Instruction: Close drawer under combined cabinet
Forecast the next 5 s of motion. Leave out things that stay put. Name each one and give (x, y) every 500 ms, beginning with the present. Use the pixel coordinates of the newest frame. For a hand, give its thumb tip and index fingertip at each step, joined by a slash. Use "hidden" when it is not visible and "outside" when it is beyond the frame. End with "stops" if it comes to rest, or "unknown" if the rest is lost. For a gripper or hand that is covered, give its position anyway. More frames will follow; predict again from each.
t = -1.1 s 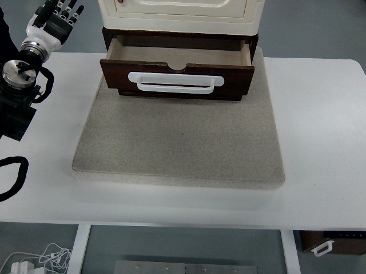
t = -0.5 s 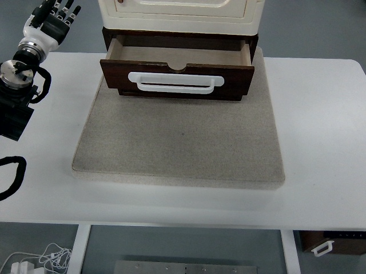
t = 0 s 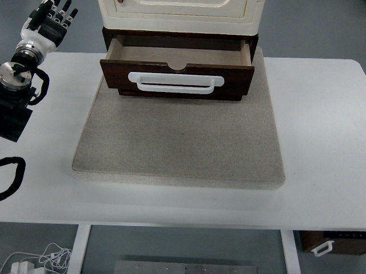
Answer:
black and white five-fingered robot hand: (50, 2)/(58, 0) (47, 0)/(57, 0) outside outside outside outside (257, 81)/(297, 23) (220, 150)/(271, 102) (186, 164)/(227, 129) (171, 149)/(205, 117) (171, 142)/(202, 111)

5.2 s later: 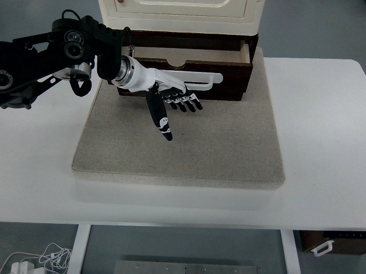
dark wooden drawer with white handle: (177, 66) (178, 62) (179, 58) stops
black and white five-fingered robot hand: (170, 139)/(201, 108) (174, 126)/(200, 94) (173, 111)/(195, 78) (175, 107)/(196, 73) (184, 100)/(207, 64) (208, 82)/(238, 41) outside outside outside outside outside

